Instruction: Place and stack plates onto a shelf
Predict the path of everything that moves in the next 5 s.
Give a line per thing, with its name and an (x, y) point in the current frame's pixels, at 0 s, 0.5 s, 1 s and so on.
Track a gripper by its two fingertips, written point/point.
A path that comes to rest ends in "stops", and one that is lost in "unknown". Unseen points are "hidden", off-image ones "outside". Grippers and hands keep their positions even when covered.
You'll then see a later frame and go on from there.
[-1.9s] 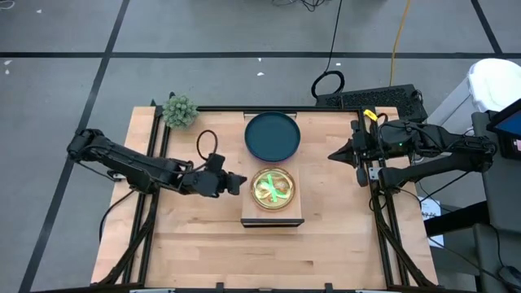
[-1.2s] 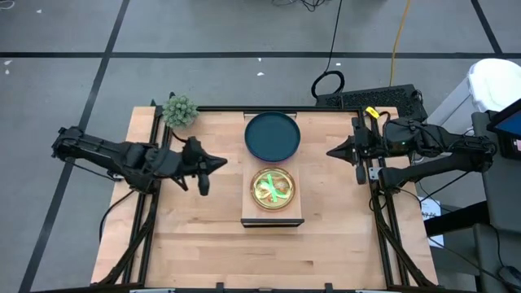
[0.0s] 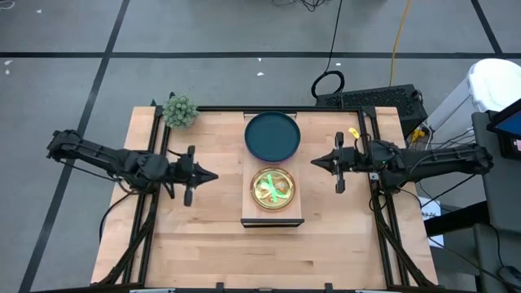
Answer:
robot's left gripper: (218, 176)/(218, 176) (218, 186)/(218, 186) (210, 184)/(210, 184) (206, 185)/(206, 185) (206, 182)/(206, 182) stops
robot's right gripper: (312, 161)/(312, 161) (313, 171)/(313, 171) (315, 174)/(315, 174) (314, 175)/(314, 175) (316, 176)/(316, 176) (319, 178)/(319, 178) (323, 178)/(323, 178) stops

